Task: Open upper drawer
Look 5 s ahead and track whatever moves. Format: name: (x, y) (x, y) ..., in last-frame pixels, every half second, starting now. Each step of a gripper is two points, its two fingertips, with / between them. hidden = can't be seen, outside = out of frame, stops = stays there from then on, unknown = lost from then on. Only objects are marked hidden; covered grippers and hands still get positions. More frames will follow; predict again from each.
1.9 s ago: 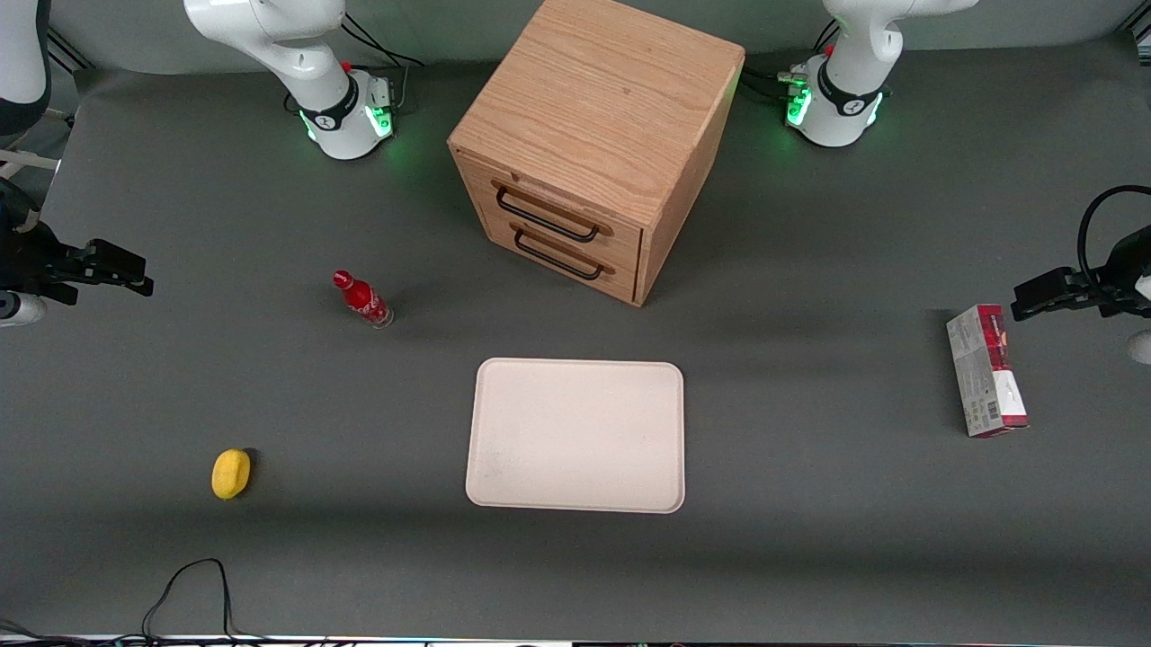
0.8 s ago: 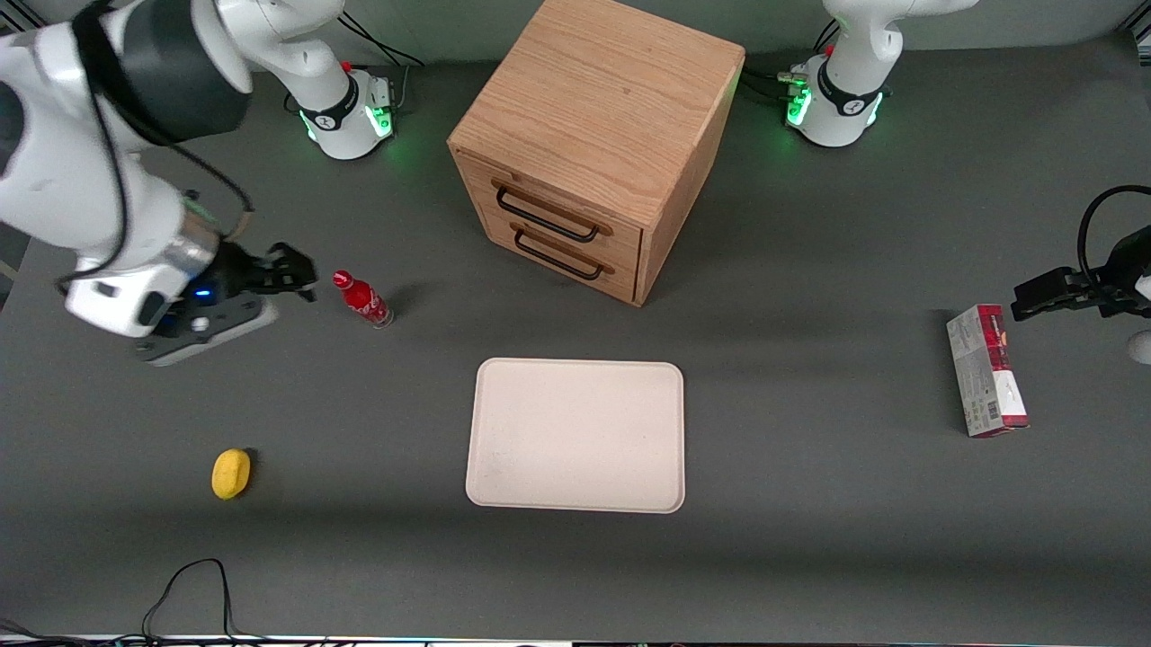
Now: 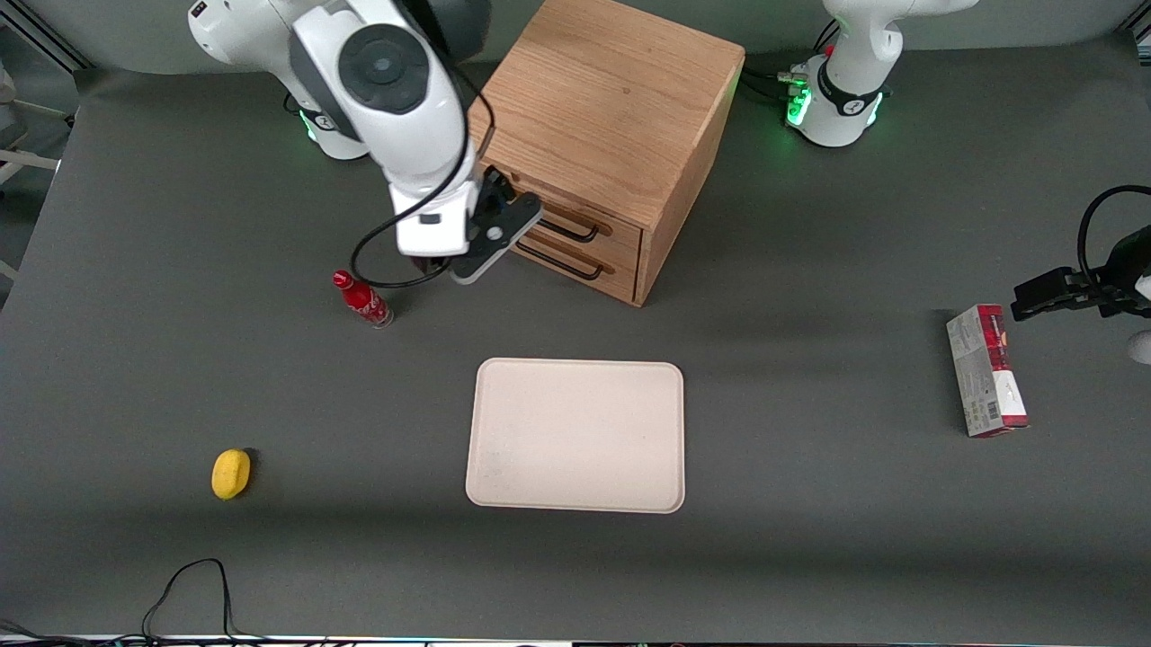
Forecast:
wooden upper drawer with black handle: (590, 140) (590, 140) (590, 140) (590, 140) (590, 140) (590, 140) (590, 140) (589, 143) (572, 173) (556, 204) (541, 232)
gripper: (453, 265)/(499, 221) (491, 242)/(532, 196) (505, 236)/(538, 185) (514, 233)/(542, 178) (515, 245)/(542, 192) (517, 261)/(544, 211) (518, 271)/(545, 223) (516, 278)/(543, 230) (503, 313)/(533, 266) (479, 345)/(509, 297) (458, 364)/(488, 315)

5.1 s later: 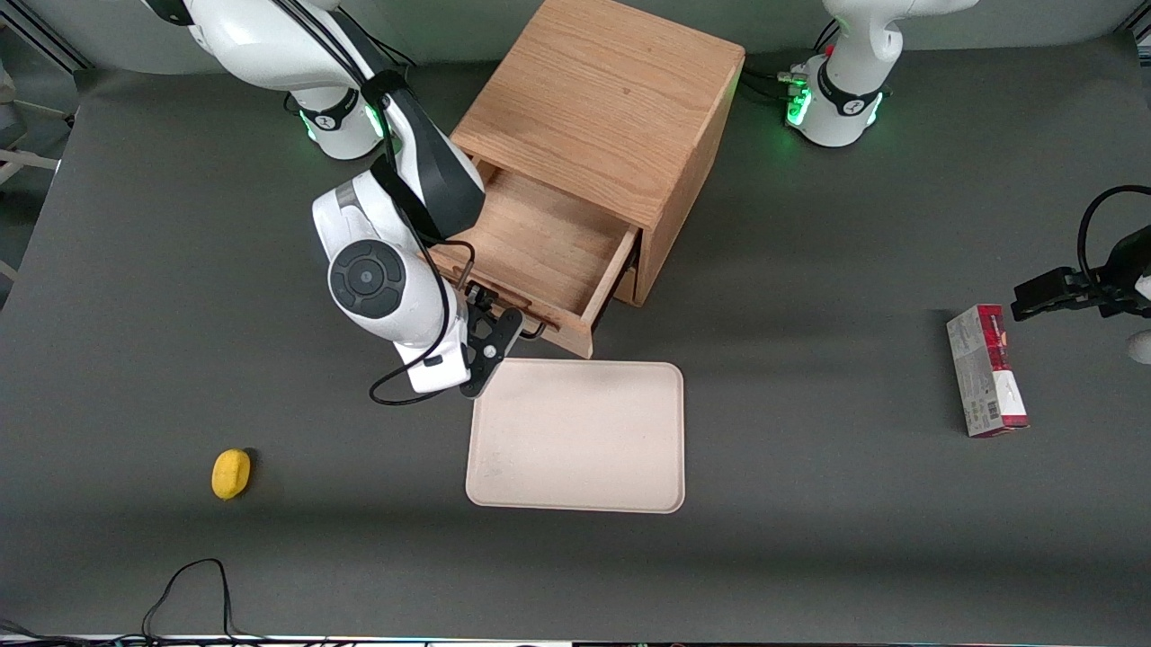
wooden upper drawer with black handle: (540, 234) (533, 244) (524, 258) (518, 267) (513, 276) stops
gripper: (457, 367)/(488, 318) (452, 383)/(484, 334) (441, 400)/(475, 351) (431, 413)/(466, 364) (424, 421)/(460, 373) (418, 427)/(455, 379) (405, 424)/(445, 371) (309, 391)/(366, 338) (149, 346)/(223, 315) (101, 319)/(174, 307) (89, 307)/(158, 299)

